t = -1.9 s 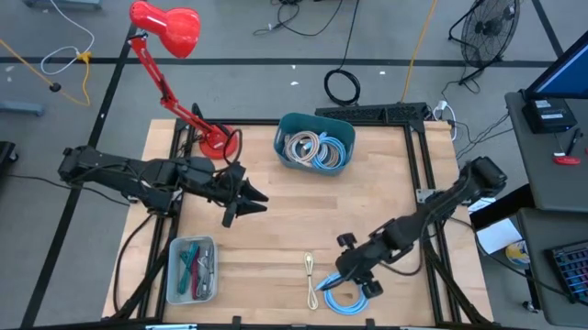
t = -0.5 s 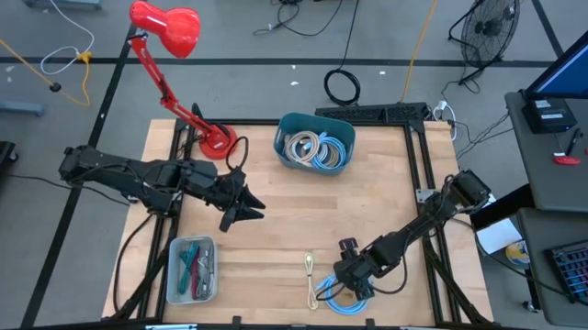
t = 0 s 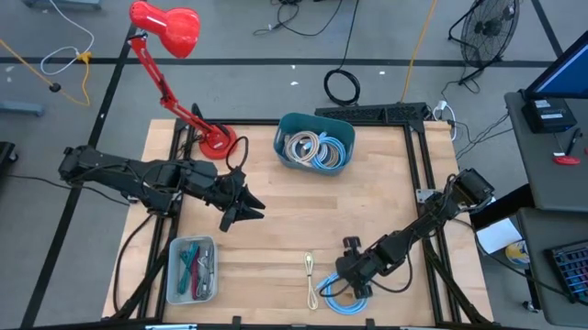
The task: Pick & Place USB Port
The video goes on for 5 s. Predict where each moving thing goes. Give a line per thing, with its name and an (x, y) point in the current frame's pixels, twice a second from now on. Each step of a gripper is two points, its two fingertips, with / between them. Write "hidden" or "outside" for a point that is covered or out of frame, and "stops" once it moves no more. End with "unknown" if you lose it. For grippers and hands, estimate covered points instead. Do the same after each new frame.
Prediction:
coiled blue cable: (345, 293) (344, 288) (330, 251) (322, 189) (322, 163) (325, 154) (328, 145) (327, 149) (325, 151) (328, 150) (331, 150)
robot's left gripper: (265, 208)/(264, 216) (266, 208)/(264, 216) (266, 206)/(265, 214) (270, 205)/(269, 213) (276, 161)/(279, 166) (295, 129)/(297, 129) (297, 129)/(300, 130) (297, 129)/(300, 130) (299, 135)/(302, 137) stops
robot's right gripper: (346, 279)/(344, 269) (343, 272)/(343, 270) (332, 236)/(332, 233) (328, 174)/(329, 172) (330, 135)/(332, 133) (333, 113)/(335, 111) (332, 120)/(333, 118) (333, 133)/(334, 131) (326, 133)/(327, 131) (331, 129)/(332, 127) (336, 135)/(337, 133)

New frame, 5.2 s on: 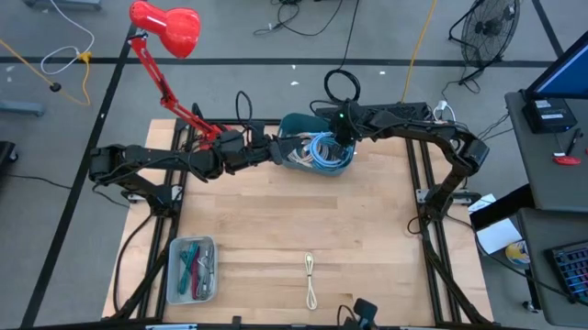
robot's left gripper: (300, 138)/(303, 139) (300, 138)/(303, 139) (300, 138)/(303, 140) (304, 149)/(306, 152) (306, 187)/(303, 192) (295, 231)/(289, 237) (291, 245)/(286, 251) (286, 258)/(280, 264) (285, 264)/(280, 271) stops
robot's right gripper: (336, 137)/(337, 135) (332, 136)/(336, 130) (324, 108)/(330, 100) (320, 106)/(323, 96) (327, 182)/(320, 170) (343, 253)/(333, 240) (330, 266)/(325, 254) (318, 258)/(310, 250) (322, 265)/(313, 259) (312, 275)/(303, 269) (319, 278)/(310, 274)

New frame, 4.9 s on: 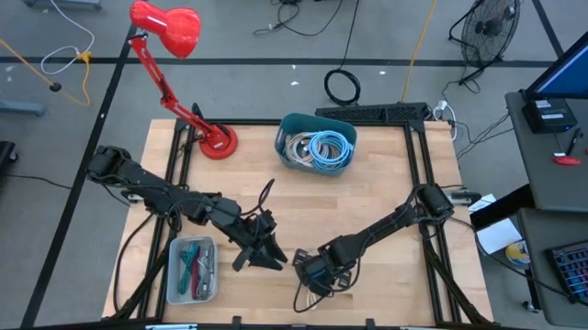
white USB cable: (311, 280) (311, 280) (306, 261) (301, 242) (290, 206) (279, 159) (277, 154) (269, 162) (262, 170) stops
robot's left gripper: (286, 263)/(281, 271) (286, 264)/(281, 271) (284, 268)/(279, 276) (284, 268)/(279, 275) (277, 277)/(270, 285) (263, 253)/(261, 263) (258, 178)/(258, 188) (266, 163)/(265, 173) (266, 160)/(264, 170) (267, 167)/(265, 177) (266, 166)/(258, 184)
robot's right gripper: (321, 278)/(311, 273) (315, 280)/(306, 275) (310, 274)/(308, 273) (300, 238)/(300, 237) (306, 201)/(306, 201) (288, 168)/(288, 168) (284, 160)/(284, 160) (280, 168)/(280, 168) (270, 180)/(270, 180) stops

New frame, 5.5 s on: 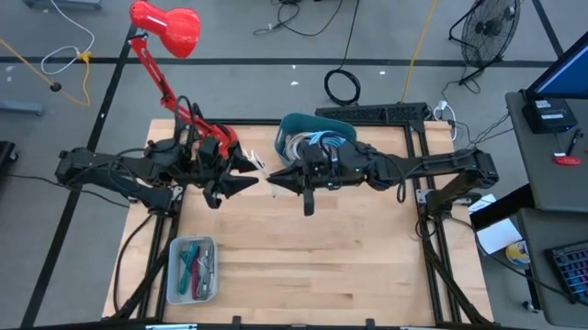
white USB cable: (259, 171) (256, 170) (254, 171) (253, 175) (252, 179) (248, 218) (227, 260) (206, 266) (198, 265) (203, 270) (193, 271)
robot's left gripper: (264, 166)/(258, 180) (265, 168)/(259, 181) (265, 171)/(262, 179) (263, 175)/(262, 177) (259, 180)/(259, 181) (254, 218)/(254, 218) (234, 254)/(234, 253) (210, 266)/(211, 266) (200, 259)/(200, 259) (203, 270)/(204, 270) (193, 270)/(193, 270)
robot's right gripper: (269, 178)/(269, 178) (263, 178)/(263, 178) (263, 178)/(263, 178) (263, 181)/(263, 181) (274, 191)/(271, 182) (319, 181)/(312, 168) (340, 188)/(335, 176) (345, 192)/(340, 181) stops

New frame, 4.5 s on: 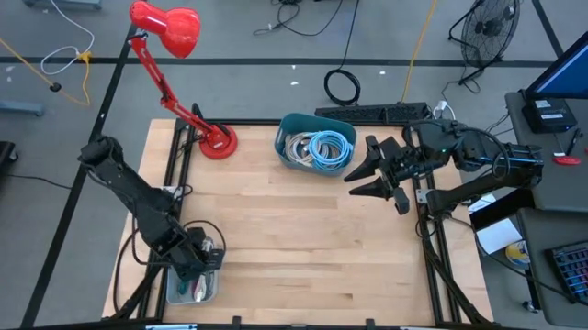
coiled blue cable: (329, 149) (329, 149) (329, 149) (329, 149) (329, 149) (329, 149) (329, 149) (329, 149) (323, 144) (322, 140) (323, 136)
robot's left gripper: (203, 270)/(204, 270) (193, 270)/(193, 270) (191, 269)/(198, 269) (199, 261)/(206, 261) (223, 220)/(228, 220) (225, 178)/(229, 180) (230, 170)/(234, 174) (232, 172)/(235, 176) stops
robot's right gripper: (348, 192)/(344, 181) (348, 192)/(344, 181) (348, 191)/(344, 181) (348, 190)/(344, 180) (345, 180)/(342, 169) (340, 133)/(341, 124) (323, 144)/(324, 143) (327, 178)/(327, 178) (324, 176)/(324, 176) (328, 165)/(328, 165) (333, 155)/(333, 155)

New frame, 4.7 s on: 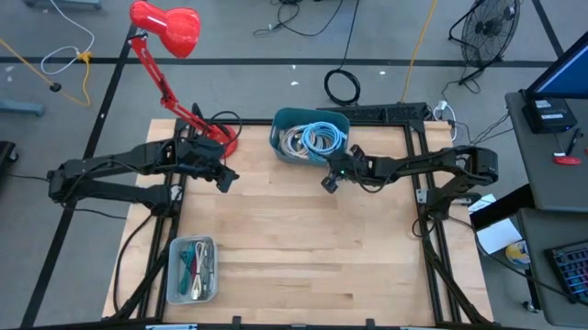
robot's left gripper: (235, 173)/(239, 176) (235, 172)/(239, 176) (236, 172)/(241, 176) (234, 214)/(236, 216) (228, 248)/(228, 248) (215, 266)/(215, 266) (235, 258)/(235, 258) (241, 274)/(241, 274) (223, 276)/(223, 276) (214, 284)/(214, 284) (205, 291)/(205, 291)
robot's right gripper: (329, 162)/(329, 162) (335, 153)/(335, 153) (314, 162)/(314, 162) (298, 174)/(298, 174) (307, 160)/(307, 160) (310, 158)/(310, 158) (310, 156)/(310, 156) (312, 151)/(312, 151) (310, 154)/(310, 154) (312, 152)/(312, 152) (315, 147)/(315, 147)

